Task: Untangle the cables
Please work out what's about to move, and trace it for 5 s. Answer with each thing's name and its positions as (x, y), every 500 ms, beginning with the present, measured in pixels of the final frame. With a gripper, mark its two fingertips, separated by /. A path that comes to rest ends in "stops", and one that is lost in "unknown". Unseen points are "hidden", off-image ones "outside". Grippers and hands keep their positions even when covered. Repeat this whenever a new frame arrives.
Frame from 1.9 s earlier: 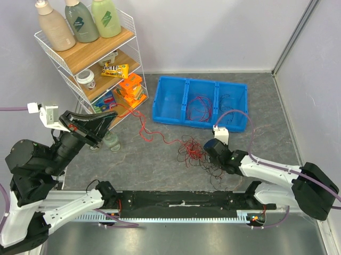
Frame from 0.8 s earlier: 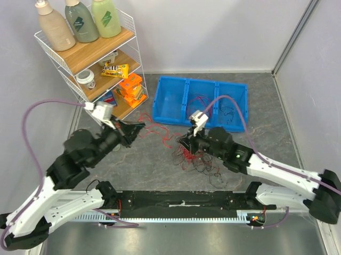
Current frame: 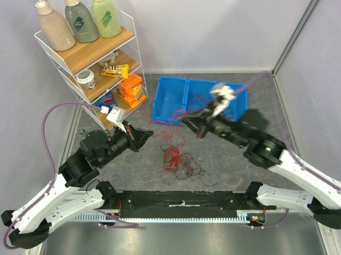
red cable: (170, 133) (172, 126) (173, 132) (175, 143) (177, 148) (181, 149) (186, 137) (200, 110) stops
robot's left gripper: (153, 131)/(153, 131) (155, 131)/(155, 131) (160, 132)/(160, 132) (171, 136)/(171, 136) (173, 137)/(173, 137) (176, 136)/(176, 136) (150, 130)/(160, 134) (153, 137)/(164, 140) (162, 149)/(174, 151) (157, 161)/(167, 161) (162, 155)/(162, 155)
robot's right gripper: (178, 116)/(178, 116) (173, 117)/(173, 117) (175, 120)/(175, 120) (171, 136)/(171, 136) (174, 140)/(175, 139) (172, 142)/(172, 141) (178, 120)/(178, 120) (197, 92)/(197, 92) (193, 101)/(202, 99) (194, 149)/(205, 143) (193, 169)/(199, 166)

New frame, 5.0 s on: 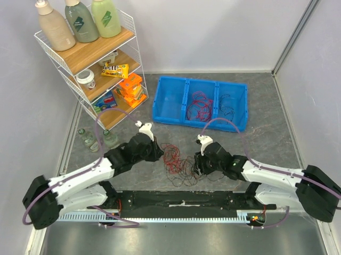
red cable: (172, 158) (156, 133) (151, 142) (160, 134) (164, 135) (167, 137) (172, 134) (193, 99) (199, 101) (199, 105) (199, 106)
red cable: (177, 164) (174, 153) (179, 155) (180, 155) (180, 155) (181, 155) (183, 155) stops
dark cable: (178, 163) (172, 156) stops
dark cable: (189, 171) (190, 163) (194, 163) stops
dark cable: (198, 172) (199, 166) (202, 165) stops
robot's left gripper: (163, 153)/(163, 153) (125, 118)/(125, 118) (142, 122)/(142, 122) (149, 125)/(149, 125) (151, 126)/(151, 126) (156, 130)/(156, 130) (166, 137)/(171, 139) (163, 142)/(173, 145) (161, 145)/(171, 148) (163, 147)/(172, 149) (163, 156)/(172, 158)
robot's right gripper: (193, 169)/(199, 166) (194, 161)/(201, 159) (181, 143)/(194, 135) (158, 148)/(163, 138) (165, 155)/(170, 143) (163, 146)/(168, 140) (177, 132)/(177, 132) (200, 94)/(200, 94) (205, 89)/(205, 89) (205, 105)/(205, 105) (197, 106)/(207, 105)

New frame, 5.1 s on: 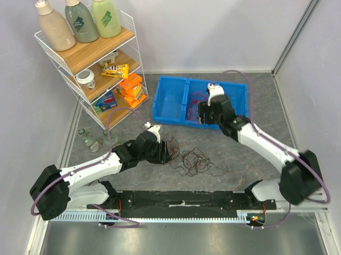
red cable: (184, 154) (184, 152) (184, 150) (185, 142) (188, 129) (189, 129) (191, 128) (207, 125) (229, 120) (276, 117) (253, 112)
dark cable: (174, 157) (174, 157) (175, 157) (177, 156) (182, 156) (184, 159) (185, 160) (185, 159) (178, 156) (172, 160) (172, 164)
dark cable: (194, 163) (194, 163) (193, 163) (190, 165) (187, 169) (191, 168) stops
dark cable: (202, 165) (202, 165) (202, 165) (200, 168) (197, 171) (199, 170) stops
robot's left gripper: (162, 157)/(171, 158) (164, 161)/(171, 161) (168, 156)/(175, 156) (168, 152)/(170, 152) (163, 159)/(165, 159) (165, 142)/(174, 146) (186, 145)/(191, 148) (179, 155)/(179, 155) (154, 155)/(154, 155) (144, 154)/(144, 154) (147, 155)/(147, 155)
robot's right gripper: (199, 116)/(211, 114) (186, 151)/(193, 147) (185, 148)/(185, 148) (186, 139)/(186, 139) (203, 101)/(203, 101) (194, 112)/(194, 112) (194, 114)/(194, 114) (220, 106)/(220, 106) (256, 92)/(256, 92) (301, 97)/(301, 97) (258, 95)/(258, 95)

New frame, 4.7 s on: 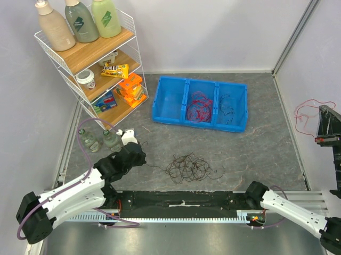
red cable: (310, 115) (198, 108) stops
dark cable: (172, 165) (172, 164) (170, 161) (169, 159) (164, 157) (163, 155) (161, 153) (148, 154) (130, 156) (137, 159) (160, 163)
dark cable: (192, 168) (192, 168) (191, 167) (190, 167) (185, 168) (183, 168) (181, 169) (186, 166) (193, 163) (198, 160) (198, 160)
dark cable: (199, 170) (199, 170) (199, 170) (198, 170) (193, 170) (192, 171) (191, 172) (195, 170) (201, 168) (206, 166) (206, 166)
robot's left gripper: (144, 154)/(144, 154) (152, 153)/(152, 153) (158, 148)/(158, 148) (160, 139)/(160, 139) (152, 129)/(152, 129) (158, 128)/(158, 128) (158, 127)/(158, 127) (134, 111)/(134, 111) (102, 106)/(102, 106) (136, 106)/(136, 106) (150, 135)/(150, 135)
robot's right gripper: (321, 103)/(321, 103) (210, 95)/(210, 95) (214, 75)/(214, 75) (202, 93)/(202, 93) (198, 103)/(207, 101) (186, 149)/(196, 141) (168, 176)/(173, 165) (178, 165)/(178, 165) (204, 156)/(210, 155) (201, 154)/(215, 151) (198, 155)/(211, 151)

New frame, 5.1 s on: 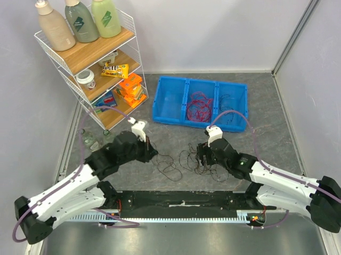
dark cable: (166, 165) (168, 168) (168, 170) (162, 155) (170, 124) (173, 114) (172, 107) stops
dark cable: (198, 160) (198, 160) (198, 160) (198, 160) (198, 160) (198, 160) (198, 160) (195, 160) (191, 158) stops
dark cable: (206, 166) (206, 166) (206, 166) (206, 166) (206, 166) (206, 166) (206, 166) (203, 168) (198, 168) stops
robot's left gripper: (157, 152)/(157, 152) (164, 171)/(171, 173) (167, 165)/(180, 169) (167, 157)/(167, 157) (168, 105)/(168, 105) (177, 100)/(177, 100) (164, 105)/(174, 104) (185, 167)/(194, 172) (183, 164)/(188, 167) (185, 151)/(195, 157) (189, 150)/(193, 152)
robot's right gripper: (196, 156)/(209, 151) (196, 154)/(209, 149) (197, 155)/(209, 150) (198, 157)/(210, 152) (198, 156)/(211, 151) (200, 157)/(213, 152) (202, 156)/(215, 154) (201, 162)/(202, 162) (195, 160)/(195, 160) stops

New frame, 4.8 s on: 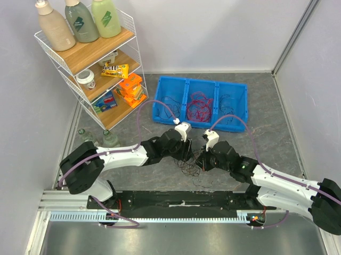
dark cable: (188, 161) (190, 154) (200, 149) (206, 147) (206, 146) (207, 146) (203, 146) (182, 132) (153, 122) (160, 135) (168, 145)
dark cable: (196, 169) (199, 166) (206, 160) (208, 158) (206, 158) (206, 157) (200, 157) (197, 153) (197, 152) (197, 152) (200, 155)
robot's left gripper: (186, 151)/(193, 155) (187, 146)/(187, 146) (137, 123)/(137, 123) (148, 124)/(151, 125) (182, 142)/(194, 145) (198, 141)/(208, 141) (198, 137)/(198, 137) (172, 114)/(172, 114) (123, 83)/(123, 83) (164, 117)/(164, 117) (173, 130)/(173, 130)
robot's right gripper: (194, 162)/(194, 162) (195, 162)/(195, 162) (213, 151)/(213, 151) (213, 159)/(217, 159) (207, 157)/(216, 156) (207, 155)/(216, 154) (207, 159)/(218, 158) (214, 158)/(214, 158) (222, 155)/(222, 155) (198, 154)/(211, 149) (177, 153)/(185, 142)

